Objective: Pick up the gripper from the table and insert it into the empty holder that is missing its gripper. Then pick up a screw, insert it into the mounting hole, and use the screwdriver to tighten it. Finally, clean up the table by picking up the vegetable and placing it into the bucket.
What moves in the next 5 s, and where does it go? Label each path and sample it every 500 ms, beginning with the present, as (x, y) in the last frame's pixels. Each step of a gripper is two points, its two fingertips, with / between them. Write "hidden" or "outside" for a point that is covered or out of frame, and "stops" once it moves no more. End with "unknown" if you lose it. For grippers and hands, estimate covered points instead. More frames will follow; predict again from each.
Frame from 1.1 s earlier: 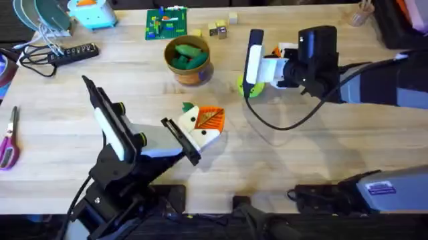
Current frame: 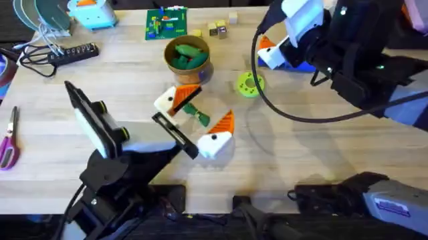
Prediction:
green toy vegetable bundle: (196, 115) (196, 115) (196, 115) (196, 115) (196, 115) (196, 115) (196, 113) (195, 105) (188, 75) (181, 54) (179, 52)
left gripper: (201, 87)/(232, 110) (191, 94)/(224, 99) (181, 101)/(217, 89) (173, 109)/(211, 83) (178, 119)/(215, 98) (181, 123)/(214, 104) (184, 119)/(209, 105) (188, 107)/(203, 99) (184, 75)/(193, 71) (177, 54)/(185, 50) (167, 58)/(195, 39)

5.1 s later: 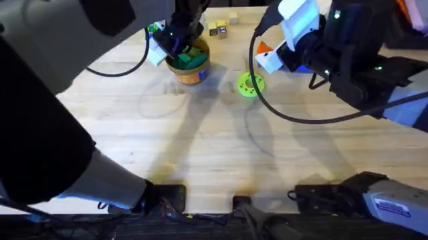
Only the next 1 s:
left gripper: (165, 60)/(198, 37) (141, 39)/(193, 27) (127, 27)/(189, 21)
right gripper: (260, 41)/(296, 20) (274, 47)/(291, 37) (282, 51)/(288, 47)

